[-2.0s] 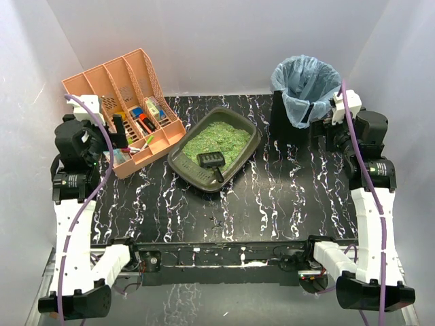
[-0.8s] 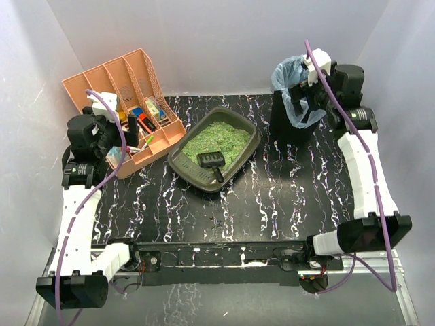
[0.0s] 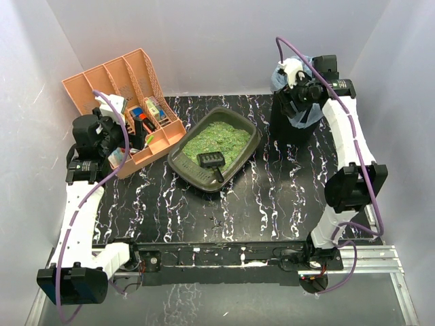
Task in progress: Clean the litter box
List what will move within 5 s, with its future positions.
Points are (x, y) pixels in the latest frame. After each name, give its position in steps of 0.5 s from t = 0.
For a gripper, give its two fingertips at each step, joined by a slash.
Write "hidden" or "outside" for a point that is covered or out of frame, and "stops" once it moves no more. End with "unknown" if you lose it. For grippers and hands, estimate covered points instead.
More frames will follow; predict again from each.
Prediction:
black bin with blue liner: (303, 100) (303, 114) (302, 129) (301, 138) stops
dark litter box with green litter: (214, 149) (214, 149) (214, 149) (214, 149) (214, 149) (214, 149) (214, 149) (213, 152) (211, 156) (210, 158) (209, 159)
black slotted litter scoop: (213, 164) (213, 164) (213, 164) (213, 164) (213, 164) (213, 164) (213, 164) (213, 166) (214, 170) stops
green litter clump: (224, 138) (224, 138) (224, 138) (224, 138) (224, 138) hidden hidden hidden (218, 143) stops
robot's left gripper: (121, 123)/(147, 130) (122, 124)/(148, 131) (124, 124)/(149, 131) (142, 129)/(164, 138) (164, 135)/(182, 145) (171, 139)/(189, 146) (177, 146)/(193, 149) (175, 156)/(189, 159) (170, 175)/(184, 181) (166, 170)/(182, 181) (151, 141)/(172, 153)
robot's right gripper: (283, 112)/(296, 101) (289, 111)/(292, 108) (289, 133)/(292, 130) (281, 154)/(290, 143) (269, 141)/(285, 121) (226, 148)/(236, 129) (232, 173)/(241, 160) (235, 175)/(242, 163) (238, 176)/(243, 164) (237, 169)/(243, 155) (231, 179)/(236, 163)

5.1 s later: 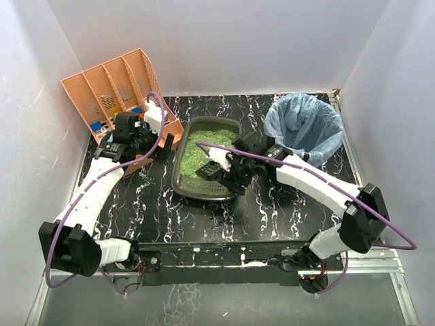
black slotted litter scoop: (215, 173) (215, 173) (215, 172) (217, 166) (219, 150) (206, 104) (187, 81) (176, 80) (172, 80) (174, 80) (195, 108)
robot's left gripper: (151, 141)/(171, 153) (150, 143)/(171, 155) (151, 143)/(171, 155) (153, 143)/(173, 154) (162, 138)/(181, 147) (175, 113)/(193, 116) (195, 95)/(203, 90) (197, 92)/(200, 86) (197, 93)/(197, 91) (191, 100)/(192, 99) (195, 132)/(199, 133)
robot's right gripper: (231, 190)/(235, 173) (235, 192)/(239, 181) (236, 189)/(239, 183) (239, 177)/(242, 171) (241, 159)/(246, 155) (224, 115)/(229, 112) (207, 98)/(211, 98) (196, 99)/(199, 100) (192, 106)/(194, 107) (202, 114)/(210, 112) (201, 111)/(216, 97)

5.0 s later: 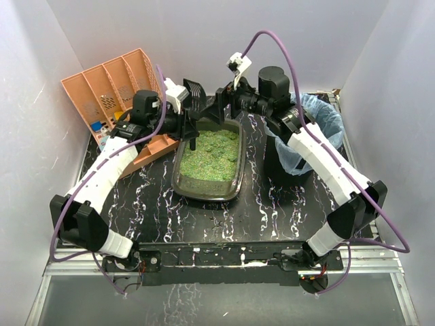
black slotted litter scoop: (194, 107) (202, 115) (205, 117) (207, 122) (209, 127) (210, 131) (208, 132) (201, 144) (194, 158) (199, 158) (205, 154)
robot's left gripper: (195, 131)/(198, 133) (196, 139)/(199, 142) (193, 139)/(196, 142) (193, 137)/(197, 140) (192, 137)/(195, 140) (192, 138)/(195, 141) (191, 139)/(194, 142) (182, 148)/(185, 152) (179, 163)/(182, 166) (186, 162)/(189, 164) (192, 158)/(195, 160)
robot's right gripper: (201, 111)/(217, 97) (203, 108)/(218, 101) (214, 109)/(226, 106) (223, 119)/(232, 117) (224, 128)/(234, 126) (224, 134)/(234, 132) (223, 136)/(236, 132) (225, 117)/(242, 109) (248, 106)/(269, 97) (256, 110)/(277, 102) (259, 112)/(280, 104)

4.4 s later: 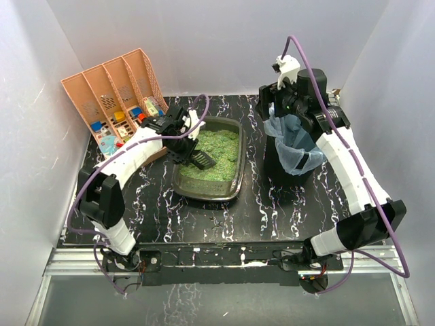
black slotted litter scoop: (198, 158) (204, 155) (210, 152) (213, 151) (212, 150) (207, 146) (205, 147) stops
green litter clump: (216, 143) (217, 143) (217, 143) (219, 143) (219, 143) (214, 141) (212, 143) stops
robot's left gripper: (184, 163)/(188, 165) (190, 159)/(193, 161) (197, 155)/(200, 157) (204, 156)/(207, 158) (200, 158)/(203, 161) (187, 160)/(190, 162) (188, 158)/(191, 161) (184, 159)/(187, 162) (188, 155)/(191, 158) stops
robot's right gripper: (256, 107)/(277, 98) (259, 112)/(280, 104) (260, 115)/(280, 108) (259, 116)/(279, 109) (259, 117)/(279, 110) (258, 119)/(276, 112) (257, 118)/(276, 111) (258, 118)/(276, 111) (257, 117)/(275, 108) (270, 128)/(288, 111) (279, 158)/(292, 142)

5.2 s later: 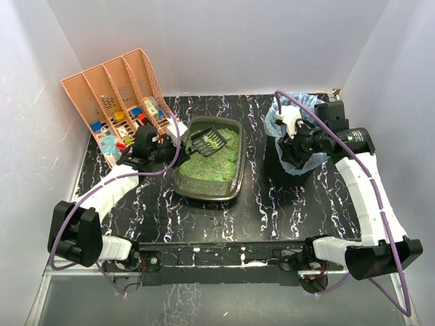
black bin with blue liner: (301, 139) (295, 141) (288, 143) stops
black slotted litter scoop: (204, 144) (203, 139) (204, 126) (218, 106) (252, 112) (279, 128) (284, 127) (271, 118) (226, 103) (202, 137) (204, 159)
green litter clump: (211, 142) (210, 137) (211, 124) (227, 105) hidden hidden hidden hidden hidden hidden hidden
robot's left gripper: (187, 154)/(190, 156) (187, 152)/(190, 155) (185, 134)/(188, 137) (191, 117)/(195, 121) (238, 122)/(241, 126) (262, 134)/(262, 139) (263, 126)/(262, 131) (253, 121)/(254, 127) (202, 112)/(205, 117) (178, 146)/(181, 150) (188, 165)/(190, 168)
robot's right gripper: (282, 158)/(290, 147) (281, 156)/(283, 153) (267, 165)/(272, 154) (278, 144)/(291, 128) (321, 121)/(344, 116) (326, 123)/(350, 120) (326, 125)/(350, 122) (324, 119)/(348, 115) (320, 114)/(342, 110) (318, 114)/(339, 111) (317, 118)/(338, 114)

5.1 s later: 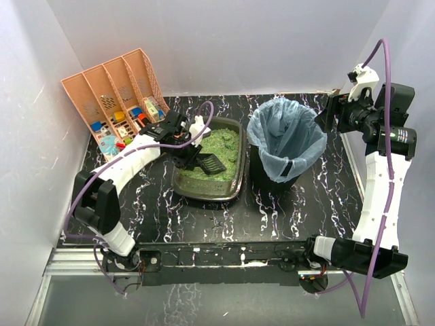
black slotted litter scoop: (207, 162) (211, 155) (214, 153) (217, 154) (221, 151) (221, 151) (214, 153) (211, 150) (206, 147) (203, 144) (200, 138)
green litter clump: (229, 141) (229, 141) (229, 141) (229, 141) (230, 141) (227, 144) (218, 147) (215, 145) (209, 142) (206, 140) (203, 133)
robot's left gripper: (191, 166)/(193, 169) (198, 162)/(201, 165) (201, 157)/(204, 159) (201, 160)/(204, 162) (206, 158)/(210, 160) (208, 163)/(211, 165) (199, 163)/(202, 166) (195, 165)/(198, 167) (188, 163)/(191, 165) (186, 160)/(189, 163) (182, 152)/(185, 155)
robot's right gripper: (317, 118)/(337, 114) (316, 120)/(336, 117) (315, 121)/(335, 117) (314, 122)/(334, 119) (313, 123)/(333, 119) (312, 124)/(332, 121) (312, 125)/(331, 121) (312, 124)/(331, 120) (310, 124)/(329, 120) stops

